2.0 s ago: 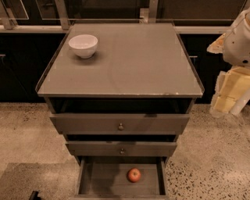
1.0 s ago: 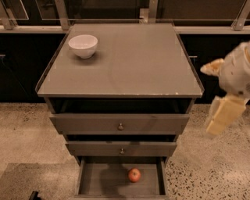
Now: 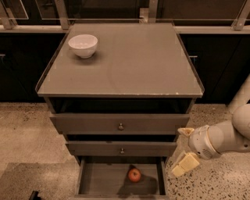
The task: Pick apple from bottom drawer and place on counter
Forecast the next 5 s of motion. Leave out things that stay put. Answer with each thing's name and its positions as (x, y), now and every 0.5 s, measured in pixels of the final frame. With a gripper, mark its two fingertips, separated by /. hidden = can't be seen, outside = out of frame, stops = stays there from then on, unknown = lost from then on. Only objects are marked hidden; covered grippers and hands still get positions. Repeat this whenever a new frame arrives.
robot gripper: (171, 177)/(178, 130) (171, 174)/(183, 131) (169, 168)/(184, 130) (166, 167)/(181, 132) (158, 174)/(173, 140) (150, 180)/(165, 149) (147, 181)/(163, 152) (144, 182)/(161, 155) (142, 183)/(159, 157) (140, 183)/(157, 158) (139, 185)/(155, 161)

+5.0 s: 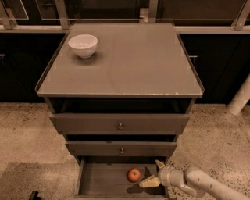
robot gripper: (139, 185)/(155, 161) (137, 185)/(153, 163) (133, 184)/(150, 163) (132, 184)/(148, 163) (129, 184)/(146, 163) (127, 183)/(145, 163) (126, 184)/(144, 164) (126, 184)/(145, 165) (126, 183)/(143, 167) (127, 180)/(140, 168) (128, 179)/(139, 168)

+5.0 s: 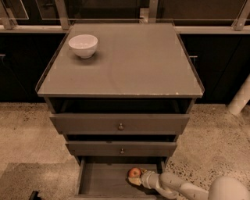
red apple: (135, 174) (135, 175) (136, 176) (133, 183) (130, 184) (129, 183) (128, 182) (134, 180) (140, 178) (138, 173) (135, 161)
robot gripper: (128, 179)/(139, 168) (128, 179)/(140, 169) (129, 181)/(141, 170) (125, 189)/(138, 176) (123, 192)/(134, 176) (122, 192)/(131, 173) (121, 193)/(129, 170) (127, 191)/(135, 168) (132, 189)/(141, 166) (131, 185)/(138, 160) (128, 174)/(134, 147)

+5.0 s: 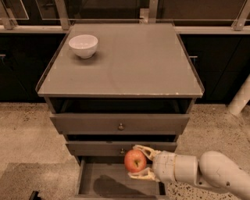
red apple: (135, 161) (132, 152) (133, 147) (136, 136) (139, 119) (143, 102) (145, 97) (149, 87) (150, 76) (156, 68) (158, 64)
robot gripper: (128, 174)/(134, 147) (125, 167)/(129, 137) (127, 162)/(129, 131) (129, 152)/(130, 120) (133, 137)/(133, 102) (137, 121)/(136, 84) (139, 116)/(138, 80) (143, 104)/(142, 71) (146, 91)/(145, 62) (151, 82)/(152, 55) (152, 77)/(156, 52)

